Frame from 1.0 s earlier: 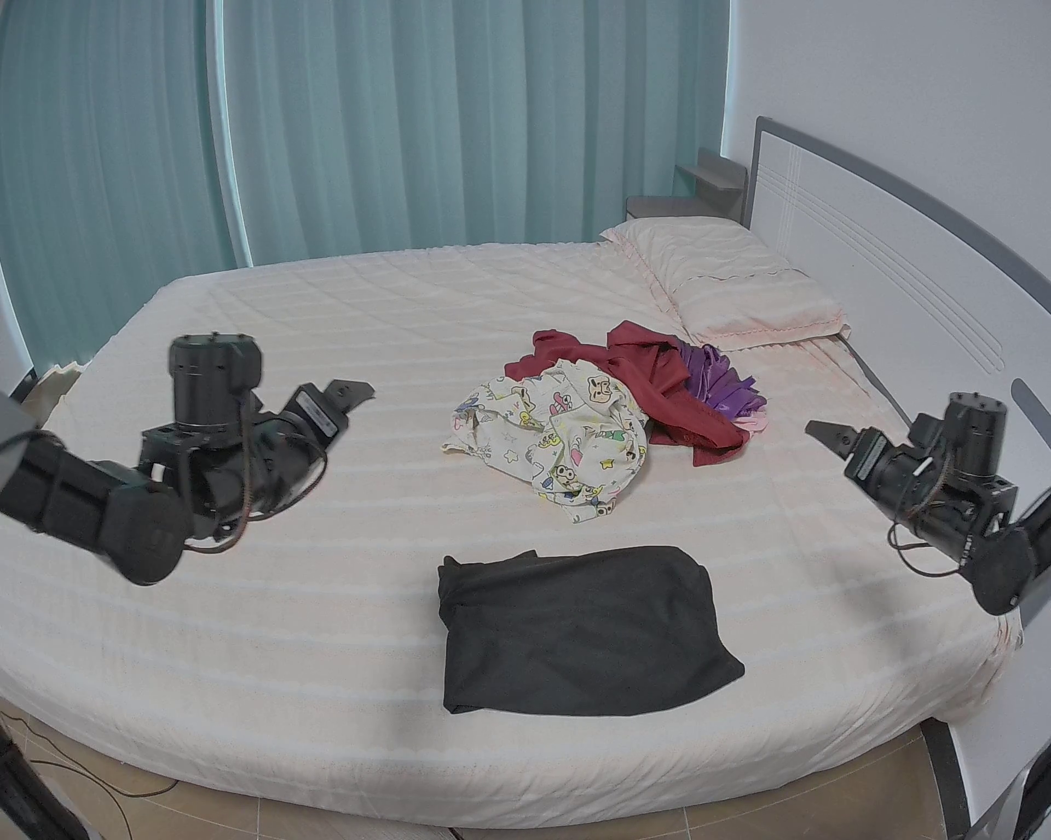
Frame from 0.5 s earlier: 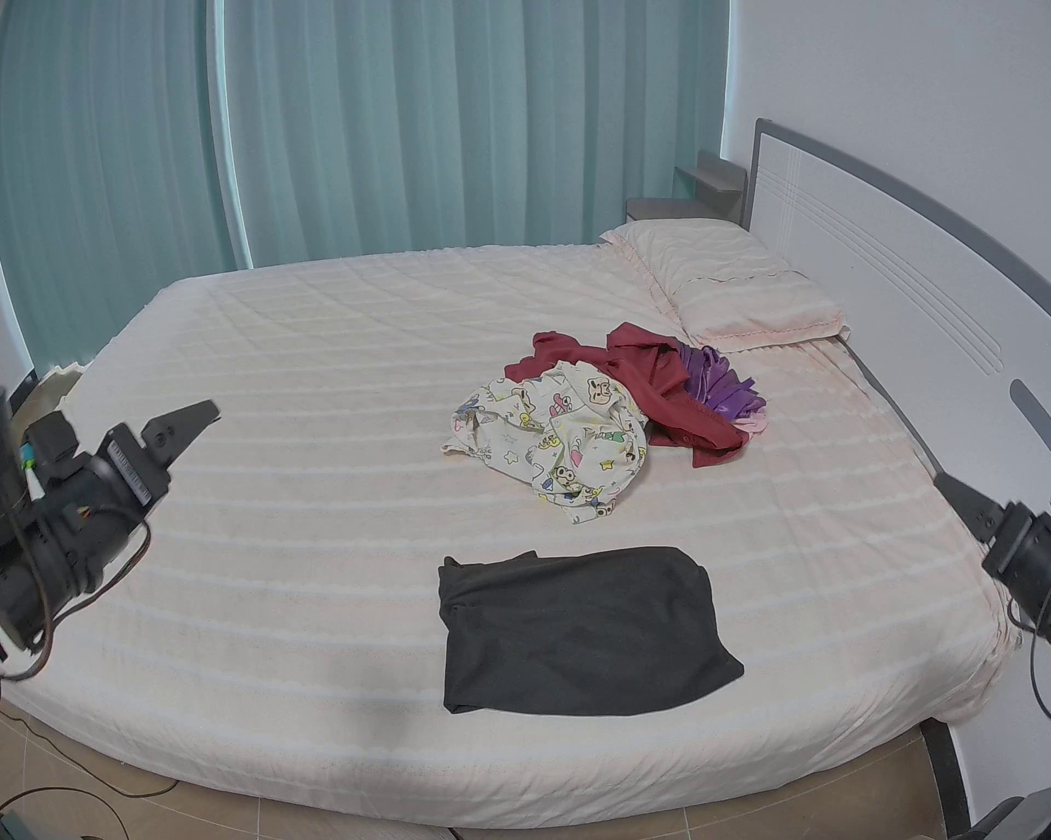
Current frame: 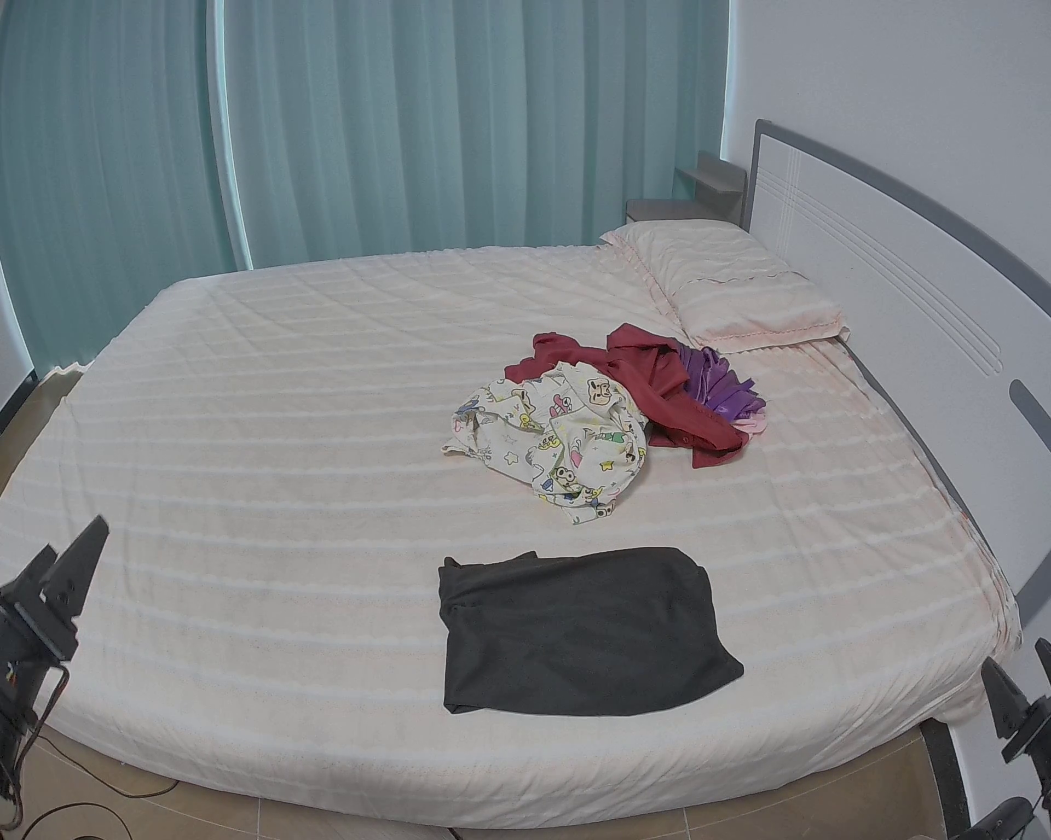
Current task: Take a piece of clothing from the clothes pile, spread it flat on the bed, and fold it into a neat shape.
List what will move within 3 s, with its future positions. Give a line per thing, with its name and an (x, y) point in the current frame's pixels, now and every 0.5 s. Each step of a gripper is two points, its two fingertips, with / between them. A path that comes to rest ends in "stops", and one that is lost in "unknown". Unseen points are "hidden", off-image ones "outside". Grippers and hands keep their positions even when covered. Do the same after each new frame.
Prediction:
robot's left gripper: (51, 549)/(101, 522) (10, 642)/(66, 647) (16, 681)/(85, 704) (56, 702)/(131, 746) (57, 701)/(133, 748) (57, 702)/(133, 748) (51, 700)/(125, 741)
robot's right gripper: (989, 655)/(1037, 639) (991, 701)/(1046, 669) (992, 703)/(1047, 671) (991, 699)/(1045, 674) (986, 702)/(1046, 677) (968, 723)/(1028, 678) (985, 709)/(1042, 669)

